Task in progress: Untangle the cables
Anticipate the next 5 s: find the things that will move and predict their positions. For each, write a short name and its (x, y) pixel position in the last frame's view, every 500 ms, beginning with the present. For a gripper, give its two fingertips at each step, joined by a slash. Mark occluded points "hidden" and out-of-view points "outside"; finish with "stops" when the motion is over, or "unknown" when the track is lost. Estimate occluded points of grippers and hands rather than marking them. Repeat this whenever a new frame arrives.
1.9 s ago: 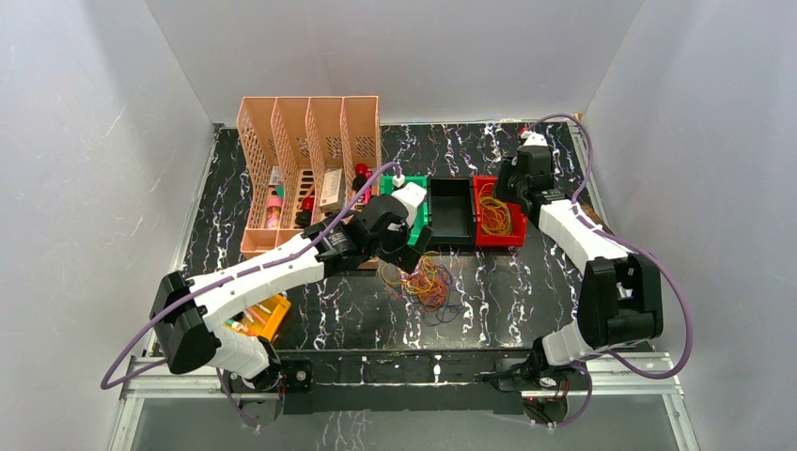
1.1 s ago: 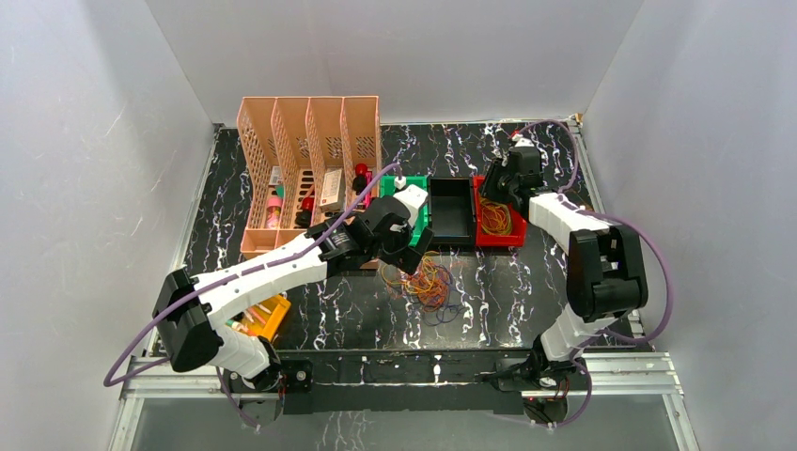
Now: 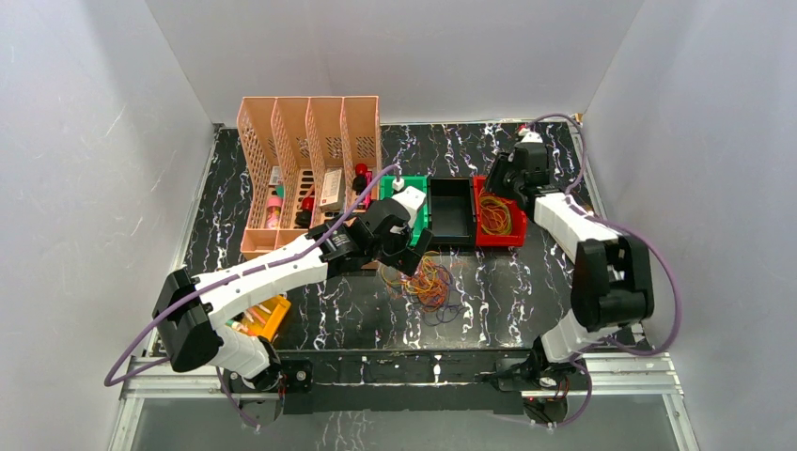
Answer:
robot's left gripper: (384, 239)/(418, 259) (384, 239)/(418, 258) (383, 241)/(417, 260) (381, 243)/(416, 262) (378, 240)/(415, 256) (375, 246)/(411, 260) (373, 259)/(408, 271) (373, 254)/(409, 264) (389, 253)/(422, 255) (386, 246)/(417, 243) (392, 253)/(417, 250)
robot's right gripper: (485, 183)/(497, 186) (493, 183)/(504, 186) (495, 193)/(498, 194) (494, 195)/(497, 196) (498, 167)/(511, 170) (501, 202)/(519, 209) (491, 239)/(509, 245) (458, 259)/(474, 261) (466, 246)/(484, 250) stops

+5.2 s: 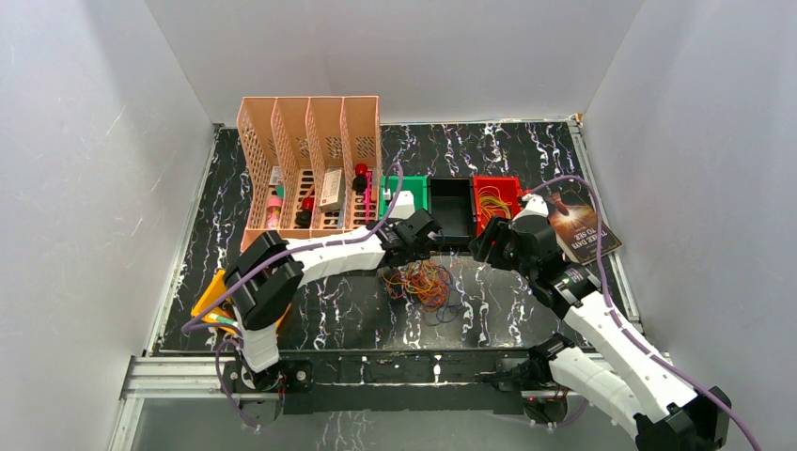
yellow cable: (418, 275) (418, 275) (418, 275) (418, 275) (421, 272) (425, 263) (423, 246) (419, 226) (412, 210) (402, 201) (394, 204)
robot's left gripper: (394, 251)/(418, 249) (400, 253)/(418, 251) (404, 253)/(412, 252) (405, 253)/(407, 253) (411, 241)/(413, 241) (417, 227)/(419, 228) (420, 218)/(422, 219) (426, 204)/(428, 205) (418, 167)/(420, 168) (399, 155)/(402, 156) (398, 155)/(400, 156)
robot's right gripper: (471, 244)/(490, 248) (471, 244)/(490, 248) (472, 243)/(491, 247) (472, 245)/(492, 249) (471, 242)/(491, 246) (446, 241)/(466, 236) (422, 250)/(437, 235) (407, 246)/(418, 230) (405, 244)/(414, 236) (421, 254)/(434, 244) (412, 243)/(425, 236)

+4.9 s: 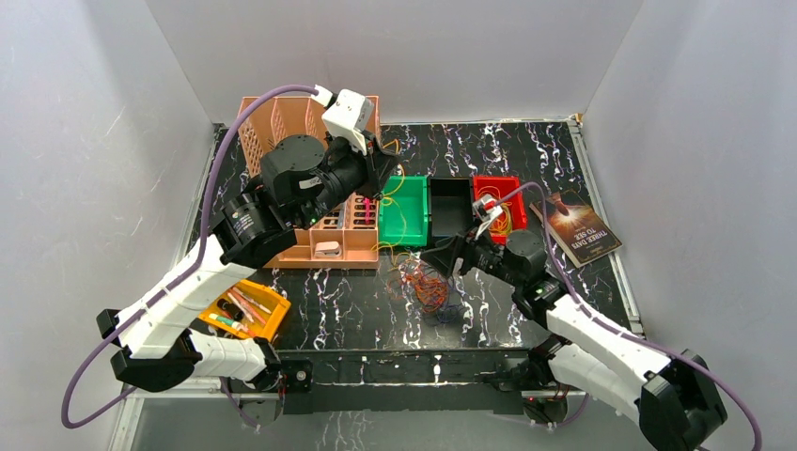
yellow cable: (394, 204) (394, 204) (394, 205) (396, 205) (409, 179) (449, 191) (495, 200) (497, 207) (495, 209) (497, 208) (501, 212)
robot's left gripper: (399, 155)/(401, 156) (398, 155)/(401, 156) (399, 158)/(401, 159) (390, 166)/(393, 167) (390, 175)/(393, 176) (432, 193)/(434, 194) (480, 192)/(482, 192) (480, 197)/(481, 198) (477, 198)/(479, 198) (496, 187)/(497, 188) (504, 209)/(505, 210)
robot's right gripper: (421, 253)/(435, 243) (405, 239)/(416, 235) (397, 234)/(402, 233) (405, 218)/(405, 218) (430, 175)/(430, 175) (468, 165)/(468, 165) (507, 163)/(507, 163) (491, 170)/(491, 170) (500, 175)/(500, 175) (525, 187)/(525, 187) (529, 192)/(529, 192)

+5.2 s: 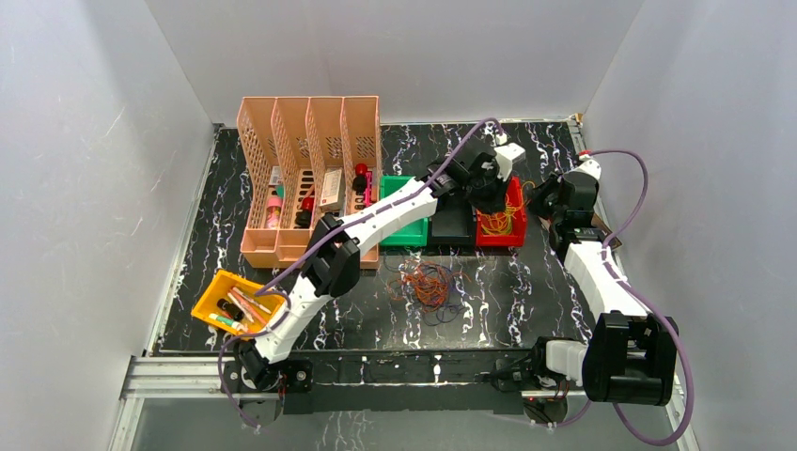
robot's left gripper: (504, 210)/(505, 211) (506, 206)/(507, 207) (500, 205)/(502, 206) (495, 204)/(503, 209) (488, 187)/(497, 194) (445, 193)/(457, 202) (403, 200)/(419, 210) (398, 203)/(415, 212) stops
robot's right gripper: (529, 192)/(529, 192) (531, 192)/(531, 192) (522, 192)/(522, 192) (521, 192)/(521, 192) (519, 197)/(519, 197) (512, 196)/(512, 196) (487, 200)/(487, 200) (486, 208)/(486, 208) (487, 197)/(492, 198) (491, 190)/(506, 193) (486, 190)/(501, 192)

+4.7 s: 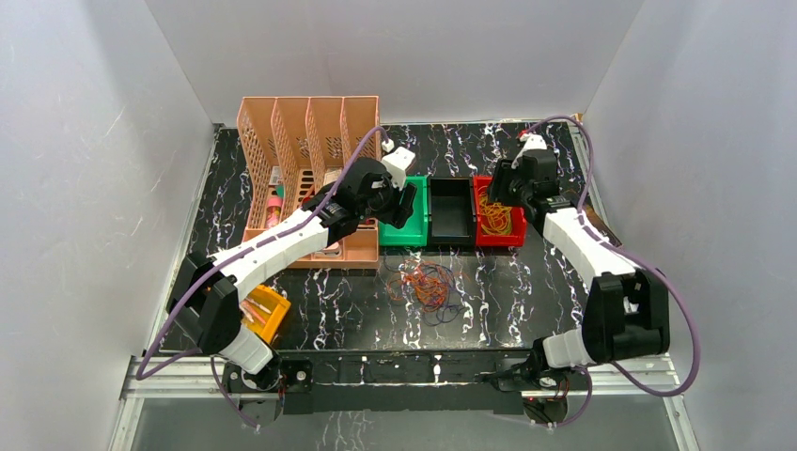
orange cable: (427, 288) (427, 288) (427, 288) (427, 288) (425, 288) (423, 287) (424, 282) (425, 276) (426, 268) (426, 260) (427, 252)
robot's left gripper: (395, 201)/(412, 212) (396, 224)/(413, 233) (405, 255)/(422, 262) (402, 260)/(420, 261) (401, 264)/(421, 263) (406, 261)/(408, 262) (417, 246)/(419, 247) (421, 234)/(422, 235) (425, 223)/(427, 224) (426, 216)/(428, 216) (428, 204)/(430, 205)
robot's right gripper: (487, 189)/(503, 191) (476, 230)/(490, 232) (471, 256)/(483, 259) (472, 257)/(485, 261) (472, 257)/(485, 261) (473, 255)/(486, 259) (475, 252)/(488, 256) (475, 241)/(490, 244) (454, 237)/(467, 228) (422, 244)/(437, 226) (401, 248)/(414, 231)

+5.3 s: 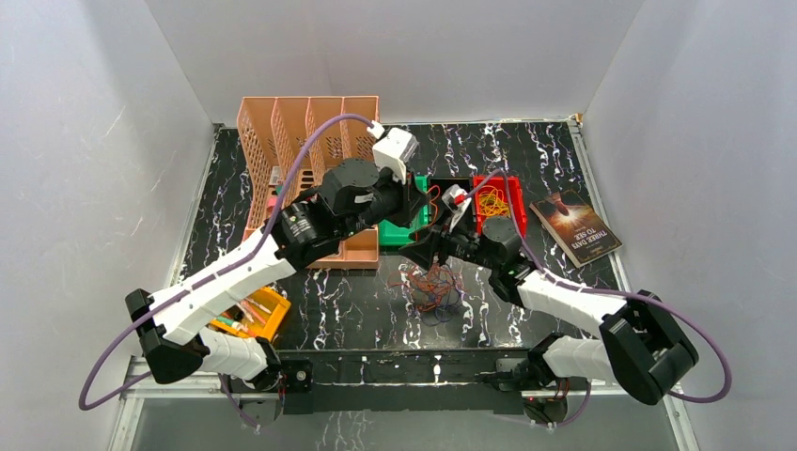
orange cable: (428, 248) (421, 225) (411, 203) (403, 194) (402, 194) (400, 190) (390, 182) (379, 176) (387, 177) (419, 188) (443, 198)
robot's left gripper: (428, 197)/(430, 198) (416, 156)/(418, 157) (396, 118)/(398, 119) (389, 114)/(392, 115) (389, 113)/(391, 114) (383, 111)/(385, 112) (359, 97)/(361, 97) (353, 94)/(356, 95) (378, 109)/(380, 110) (427, 132)/(429, 133) (439, 134)/(441, 135)
robot's right gripper: (399, 248)/(408, 235) (407, 264)/(414, 257) (426, 285)/(431, 280) (432, 287)/(442, 280) (410, 257)/(427, 244) (417, 261)/(427, 257) (447, 277)/(457, 276) (440, 262)/(459, 257) (451, 238)/(473, 228) (473, 211)/(500, 206) (499, 213)/(529, 216)

